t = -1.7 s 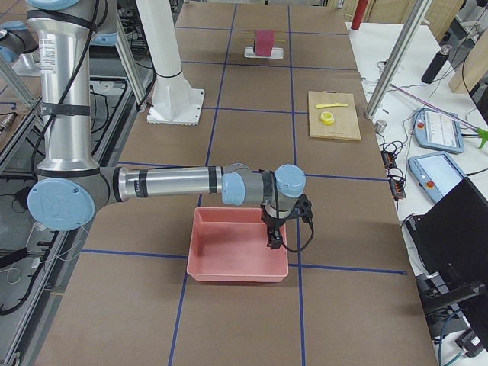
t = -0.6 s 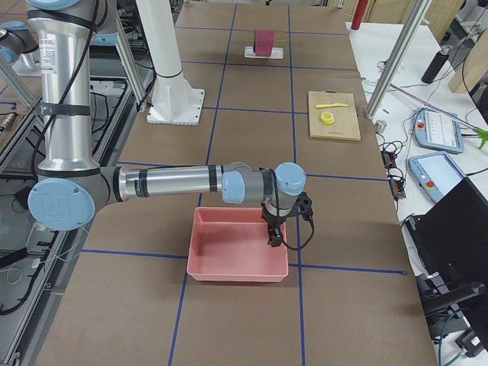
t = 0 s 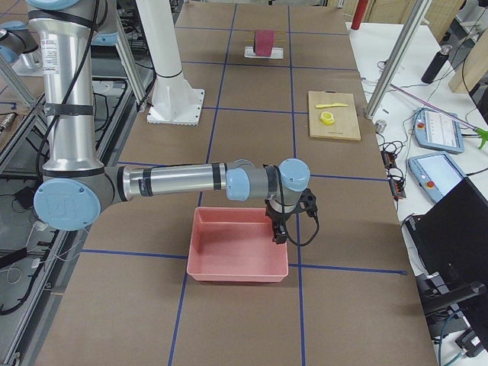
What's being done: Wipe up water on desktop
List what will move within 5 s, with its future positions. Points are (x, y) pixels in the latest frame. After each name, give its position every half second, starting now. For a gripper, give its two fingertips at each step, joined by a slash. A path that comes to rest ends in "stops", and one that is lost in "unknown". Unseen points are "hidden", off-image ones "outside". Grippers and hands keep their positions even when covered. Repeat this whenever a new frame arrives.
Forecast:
robot's left gripper: (274, 4)/(270, 8) (276, 4)/(272, 7) (276, 4)/(274, 7) (278, 4)/(275, 7) (276, 4)/(274, 7) (279, 4)/(277, 8) (279, 2)/(277, 8) (277, 7)/(276, 12) (274, 18)/(273, 22) (269, 28)/(268, 32) (268, 28)/(266, 33)

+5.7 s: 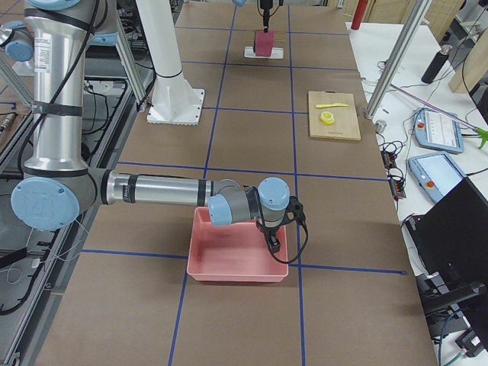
pink cloth: (264, 43) (264, 42) (264, 41) (265, 38) (274, 47) (280, 62) (285, 78) (285, 84) (284, 86) stops
robot's left gripper: (267, 30)/(266, 35) (266, 33)/(266, 34) (266, 31)/(265, 32) (268, 30)/(268, 30) (277, 38)/(278, 38) (279, 57)/(279, 57) (284, 70)/(284, 70) (289, 74)/(289, 74) (288, 76)/(289, 77) (285, 77)/(285, 77) (282, 77)/(282, 77)
robot's right gripper: (261, 224)/(270, 247) (260, 224)/(268, 248) (259, 224)/(267, 248) (261, 215)/(270, 238) (262, 180)/(275, 200) (266, 137)/(282, 153) (267, 99)/(282, 113) (261, 84)/(274, 97) (262, 80)/(274, 93) (266, 79)/(279, 91) (266, 79)/(278, 91)

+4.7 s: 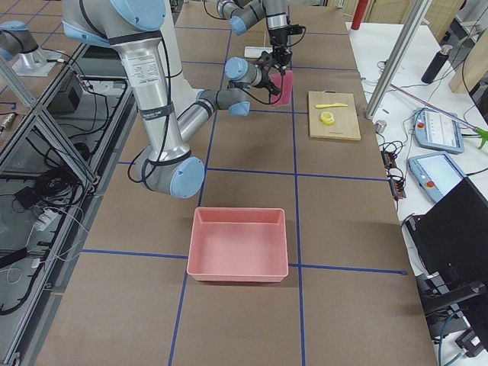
pink cloth: (282, 88) (279, 87) (277, 86) (268, 95) (257, 110) (249, 132) (246, 157) (246, 134) (248, 142) (250, 154) (250, 155)
robot's left gripper: (283, 77)/(284, 77) (282, 77)/(282, 77) (280, 77)/(284, 77) (280, 63)/(290, 61) (283, 55)/(292, 52) (283, 55)/(292, 51) (282, 54)/(291, 51) (283, 49)/(290, 47) (289, 33)/(294, 33) (290, 22)/(294, 23) (288, 14)/(290, 16)
robot's right gripper: (266, 79)/(278, 91) (268, 80)/(277, 89) (271, 82)/(272, 83) (264, 91)/(265, 92) (251, 107)/(251, 109) (246, 132)/(246, 133) (245, 155)/(245, 156) (246, 130)/(246, 131) (245, 117)/(245, 118) (252, 140)/(251, 141) (251, 156)/(251, 157)

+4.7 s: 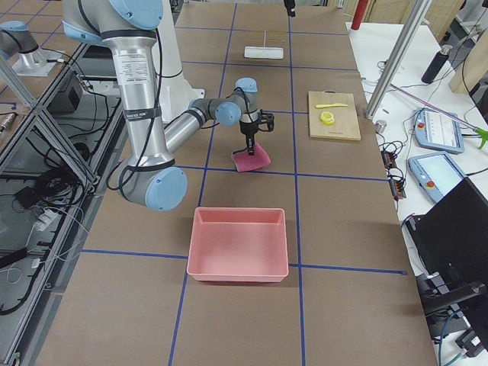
pink cloth: (251, 158) (250, 154) (248, 144) (247, 140) (252, 165) (249, 197) (247, 222) (245, 234) (243, 245) stops
robot's left gripper: (290, 19)/(293, 20) (287, 13)/(288, 15) (288, 9)/(288, 12) (288, 8)/(289, 11) (289, 7)/(290, 10) (288, 6)/(287, 10) (284, 7)/(284, 11) (277, 9)/(277, 14) (271, 10)/(269, 14) outside/(268, 4) outside
robot's right gripper: (251, 153)/(251, 154) (249, 145)/(249, 145) (242, 117)/(242, 118) (247, 135)/(247, 136) (251, 160)/(251, 161) (252, 193)/(253, 194) (244, 219)/(245, 224) (242, 207)/(245, 228) (243, 205)/(246, 228) (249, 219)/(251, 243) (249, 224)/(250, 250)

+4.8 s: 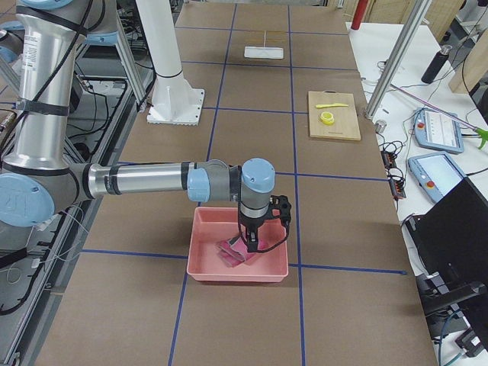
robot's right gripper: (249, 224)/(250, 249) (249, 225)/(251, 250) (251, 227)/(253, 252) (251, 226)/(254, 251) (254, 225)/(256, 250) (254, 226)/(256, 251) (256, 224)/(259, 249) (258, 221)/(261, 246) (260, 220)/(263, 244) (260, 225)/(262, 250) (259, 228)/(261, 253)

